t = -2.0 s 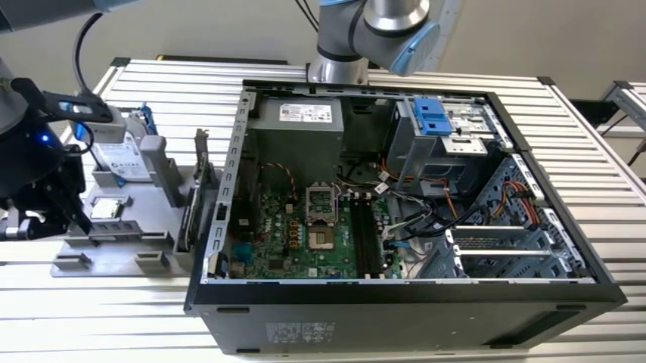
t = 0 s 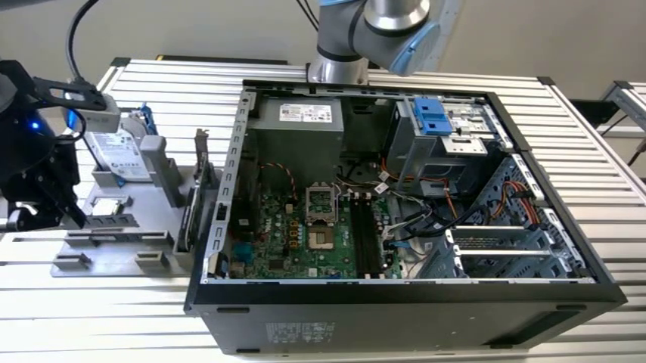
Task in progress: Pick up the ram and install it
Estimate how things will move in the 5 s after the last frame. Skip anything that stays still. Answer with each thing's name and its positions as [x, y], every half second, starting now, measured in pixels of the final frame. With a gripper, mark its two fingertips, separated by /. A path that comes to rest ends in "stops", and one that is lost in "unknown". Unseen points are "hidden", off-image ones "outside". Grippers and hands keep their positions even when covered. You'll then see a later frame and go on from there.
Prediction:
RAM stick: [83, 222] [82, 220] [80, 218] [78, 215] [76, 212] [74, 210] [72, 207] [69, 205] [67, 202] [65, 199] [62, 197]
gripper: [75, 223]/[75, 223] [74, 222]/[74, 222] [72, 219]/[72, 219] [70, 217]/[70, 217] [67, 214]/[67, 214] [65, 211]/[65, 211] [63, 208]/[63, 208] [60, 206]/[60, 206] [58, 203]/[58, 203] [56, 201]/[56, 201] [54, 198]/[54, 198]

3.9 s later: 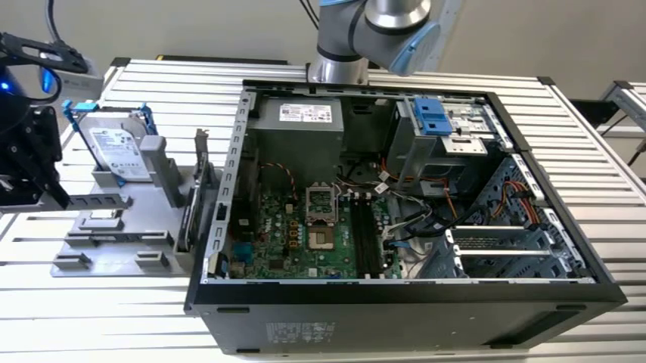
RAM stick: [68, 203] [65, 200] [63, 197] [60, 195] [58, 192] [56, 190] [53, 187] [51, 185] [48, 183] [47, 181] [45, 179]
gripper: [59, 204]/[59, 204] [57, 201]/[57, 201] [55, 199]/[55, 199] [52, 196]/[52, 196] [50, 193]/[50, 193] [48, 191]/[48, 191] [46, 188]/[46, 188] [44, 186]/[44, 186] [42, 184]/[42, 184] [41, 182]/[41, 182] [39, 180]/[39, 180]

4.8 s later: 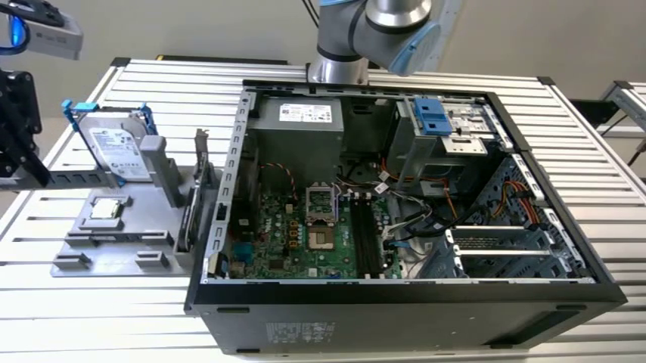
RAM stick: [45, 179] [44, 177] [42, 175] [40, 173] [38, 171] [36, 169] [34, 167] [32, 165] [28, 161] stops
gripper: [39, 180]/[39, 180] [38, 179]/[38, 179] [36, 177]/[36, 177] [34, 174]/[34, 174] [33, 173]/[33, 173] [32, 171]/[32, 171] [30, 169]/[30, 169] [27, 166]/[27, 166] [24, 162]/[24, 162] stops

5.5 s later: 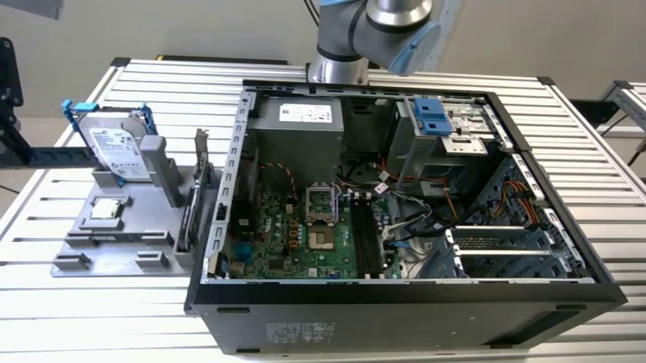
RAM stick: [27, 158] [34, 158] [41, 158] [46, 158] [53, 159] [59, 159] [65, 159] [71, 159] [76, 159] [83, 159] [89, 159]
gripper: [23, 158]/[23, 158] [29, 158]/[29, 158] [35, 158]/[35, 158] [41, 158]/[41, 158] [47, 159]/[47, 159] [52, 159]/[52, 159] [59, 160]/[59, 160] [67, 160]/[67, 160] [75, 160]/[75, 160] [83, 160]/[83, 160] [89, 160]/[89, 160]

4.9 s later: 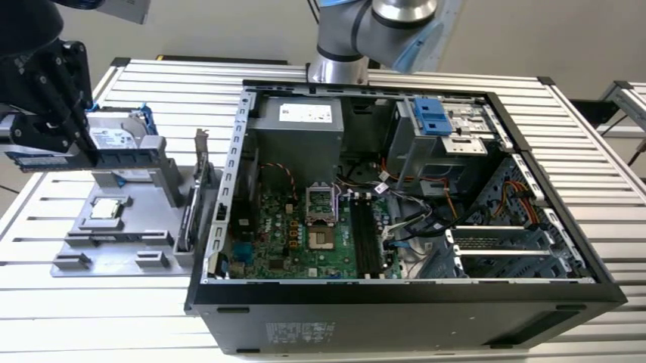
RAM stick: [88, 159] [93, 159] [99, 159] [105, 160] [110, 160] [116, 160] [121, 160] [126, 160] [132, 160] [137, 160] [142, 160]
gripper: [88, 160]/[88, 160] [95, 160]/[95, 160] [101, 160]/[101, 160] [106, 160]/[106, 160] [111, 160]/[111, 160] [116, 161]/[116, 161] [121, 161]/[121, 161] [126, 161]/[126, 161] [131, 161]/[131, 161] [137, 161]/[137, 161] [142, 161]/[142, 161]

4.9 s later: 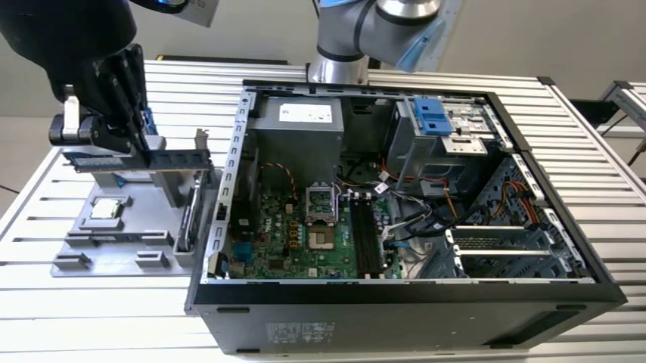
RAM stick: [141, 160] [147, 160] [152, 160] [157, 160] [162, 160] [166, 161] [170, 161] [175, 161] [179, 161] [183, 161] [188, 161]
gripper: [141, 161]/[141, 161] [147, 161]/[147, 161] [152, 161]/[152, 161] [158, 161]/[158, 161] [163, 161]/[163, 161] [168, 161]/[168, 161] [173, 161]/[173, 161] [178, 161]/[178, 161] [182, 161]/[182, 161] [186, 162]/[186, 162] [191, 162]/[191, 162]

